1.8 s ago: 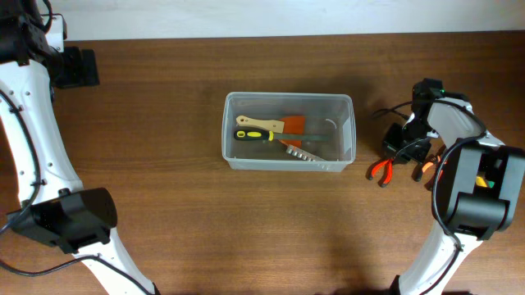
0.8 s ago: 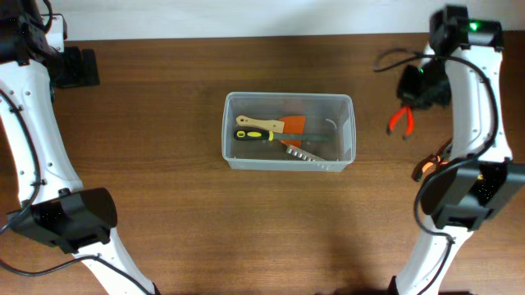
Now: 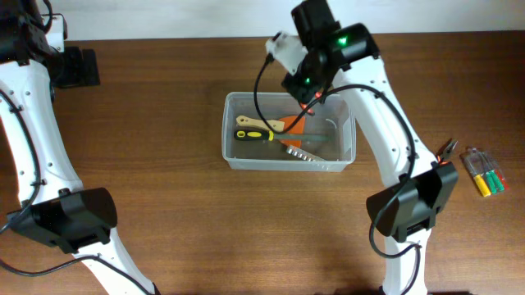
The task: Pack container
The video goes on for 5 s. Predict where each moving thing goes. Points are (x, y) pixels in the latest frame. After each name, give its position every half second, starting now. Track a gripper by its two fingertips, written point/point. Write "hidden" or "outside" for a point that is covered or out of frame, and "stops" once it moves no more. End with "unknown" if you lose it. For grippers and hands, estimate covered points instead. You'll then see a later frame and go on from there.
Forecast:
small red-handled cutters: (308, 98) (282, 125) (263, 143) (256, 150) stops
orange and black long-nose pliers: (436, 165) (436, 165) (436, 165) (436, 165) (436, 165) (436, 165) (436, 165) (436, 165) (433, 164) (439, 157) (448, 130)
robot's right gripper: (294, 88)/(294, 88) (266, 115)/(266, 115) (251, 139)/(251, 138) (259, 139)/(264, 126) (359, 73)/(382, 66) (451, 117)/(468, 131) (422, 155)/(438, 167) (416, 160)/(430, 171) (420, 161)/(425, 166) (421, 165)/(422, 166) (432, 129)/(433, 129)

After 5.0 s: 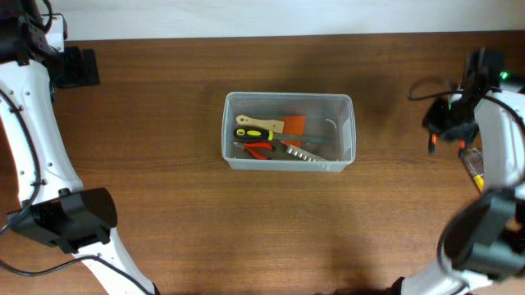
orange and black long-nose pliers: (448, 130) (352, 115) (301, 129) stops
robot's right gripper: (432, 129)/(433, 129) (333, 101)/(333, 100) (304, 134)/(304, 134) (312, 144)/(316, 120) (314, 104)/(340, 68) (447, 50)/(509, 39) (494, 114)/outside (494, 128)/outside (476, 151)/(514, 145) (472, 174)/(504, 169) (470, 172)/(504, 170)

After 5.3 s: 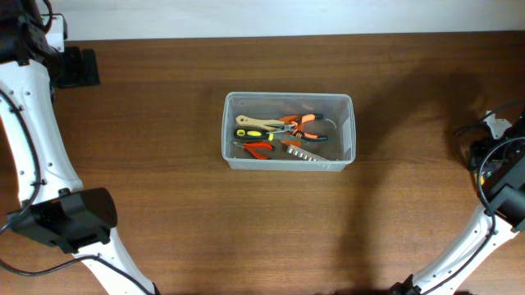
clear case of coloured screwdrivers: (488, 169) (488, 168) (477, 160) (455, 138) (431, 108) (374, 92) (324, 99) (312, 114) (316, 128) (320, 143) (320, 143)
robot's right gripper: (471, 169)/(502, 168) (472, 168)/(500, 168) (462, 160)/(488, 160) (431, 132)/(452, 131) (416, 100)/(437, 98) (356, 85)/(375, 78) (296, 93)/(312, 80) (295, 119)/(308, 106) (305, 139)/(321, 116) (306, 113)/(332, 81) (346, 116)/(392, 68)

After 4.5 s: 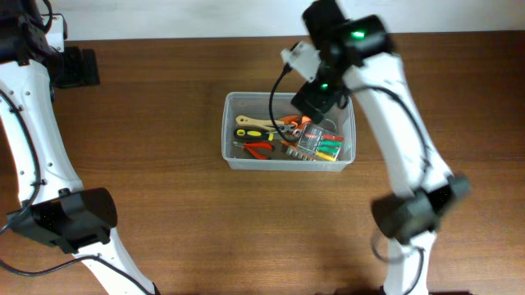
robot's left gripper: (46, 80)/(96, 75) (46, 80)/(96, 75) (46, 80)/(96, 75) (46, 80)/(96, 75) (46, 80)/(96, 75) (46, 80)/(96, 75) (46, 80)/(96, 75) (46, 80)/(96, 75) (43, 58)/(104, 57) (23, 102)/(98, 97) (102, 170)/(155, 168)
robot's right gripper: (306, 113)/(332, 81) (346, 116)/(392, 68) (379, 140)/(433, 90) (416, 146)/(490, 102) (375, 194)/(425, 177) (360, 204)/(402, 192) (357, 207)/(398, 195) stops

